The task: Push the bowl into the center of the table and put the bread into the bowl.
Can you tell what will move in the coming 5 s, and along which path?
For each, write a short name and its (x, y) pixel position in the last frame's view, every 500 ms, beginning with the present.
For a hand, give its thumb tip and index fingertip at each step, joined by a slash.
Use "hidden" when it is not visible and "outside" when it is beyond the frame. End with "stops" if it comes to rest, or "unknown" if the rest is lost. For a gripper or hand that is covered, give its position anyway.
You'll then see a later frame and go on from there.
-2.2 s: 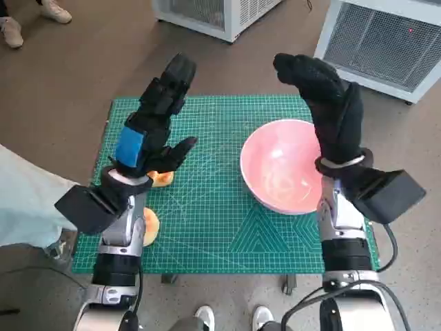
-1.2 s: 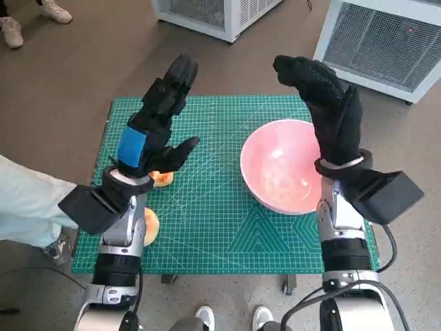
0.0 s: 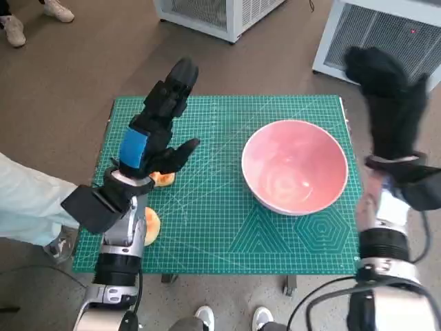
pink bowl: (293, 167) (293, 167) (293, 167) (291, 167) (282, 169) (262, 171) (244, 170) (234, 170) stops
left robot hand: (198, 141)/(189, 61) (197, 140)/(187, 60) (196, 140)/(186, 59) (194, 141)/(183, 60) (191, 145)/(180, 63) (188, 148)/(175, 67) (183, 152)/(170, 71) (179, 156)/(164, 76) (177, 155)/(161, 76) (180, 149)/(164, 69) (188, 141)/(176, 56)
right robot hand: (424, 76)/(350, 51) (440, 83)/(393, 59) (433, 96)/(392, 86) (399, 110)/(365, 105) (367, 115)/(337, 112) (344, 112)/(313, 110) (330, 109)/(298, 106) (321, 104)/(288, 101) (326, 97)/(292, 93) (341, 77)/(293, 64) (353, 72)/(278, 49)

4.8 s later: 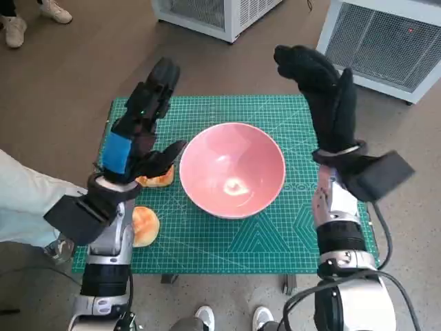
long striped bread: (147, 172) (147, 172) (147, 172) (147, 172) (147, 172) (147, 172) (147, 172) (147, 171) (152, 160) (163, 139) (174, 118)
left robot hand: (185, 143)/(170, 61) (193, 139)/(185, 49) (171, 148)/(171, 58) (147, 157)/(149, 67) (138, 174)/(145, 99) (142, 185)/(156, 127) (145, 188)/(161, 144) (149, 186)/(162, 151) (154, 175)/(167, 142) (164, 156)/(179, 117) (174, 137)/(191, 92)
right robot hand: (348, 70)/(280, 49) (360, 76)/(275, 49) (362, 76)/(278, 50) (361, 75)/(278, 50) (359, 75)/(278, 50) (360, 75)/(280, 51) (362, 75)/(283, 51) stops

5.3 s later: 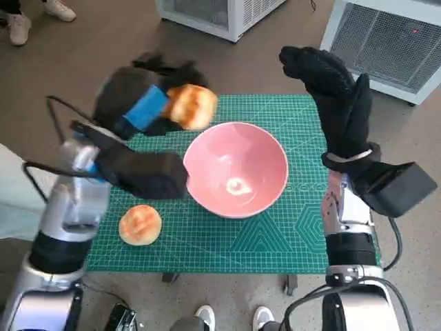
long striped bread: (181, 105) (225, 133) (230, 148) (236, 162) (239, 172) (239, 174) stops
left robot hand: (181, 126)/(198, 77) (222, 150)/(248, 110) (223, 159)/(254, 120) (225, 168)/(260, 130) (210, 181)/(247, 138) (169, 198)/(204, 141) (128, 215)/(162, 144) (115, 234)/(151, 161) (117, 243)/(153, 179) (125, 245)/(159, 194) (131, 246)/(156, 194)
right robot hand: (365, 75)/(285, 50) (369, 78)/(288, 52) (370, 81)/(289, 54) (371, 83)/(291, 56) (371, 85)/(291, 58) (368, 85)/(288, 59) (365, 85)/(286, 60) (363, 85)/(284, 59) stops

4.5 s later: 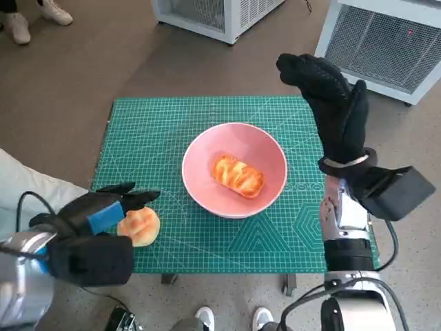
round bread bun: (139, 226) (139, 226) (139, 226) (139, 226) (139, 223) (138, 207) (141, 157) (187, 127) (226, 105) (235, 117) (243, 129)
left robot hand: (125, 245)/(159, 194) (131, 246)/(156, 194) (136, 245)/(158, 203) (137, 243)/(157, 206) (138, 240)/(157, 206) (134, 225)/(155, 189) (132, 173)/(159, 133) (177, 144)/(207, 102) (216, 122)/(248, 80) (226, 133)/(256, 95) (236, 143)/(265, 110)
right robot hand: (361, 82)/(282, 58) (362, 81)/(283, 57) (362, 82)/(282, 58) (362, 82)/(282, 57) (362, 82)/(282, 57) (361, 83)/(281, 58) (360, 83)/(281, 59) (361, 84)/(282, 60) (363, 85)/(285, 60) (371, 87)/(291, 61) (378, 89)/(298, 61)

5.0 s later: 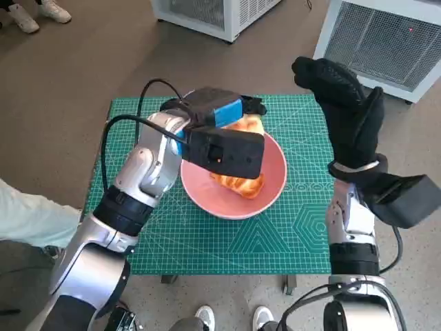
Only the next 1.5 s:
round bread bun: (243, 129) (242, 148) (241, 152) (241, 152)
left robot hand: (236, 143)/(265, 110) (237, 151)/(270, 91) (222, 140)/(242, 57) (208, 121)/(199, 26)
right robot hand: (378, 89)/(298, 61) (379, 88)/(299, 60) (381, 84)/(301, 56) (383, 75)/(303, 46)

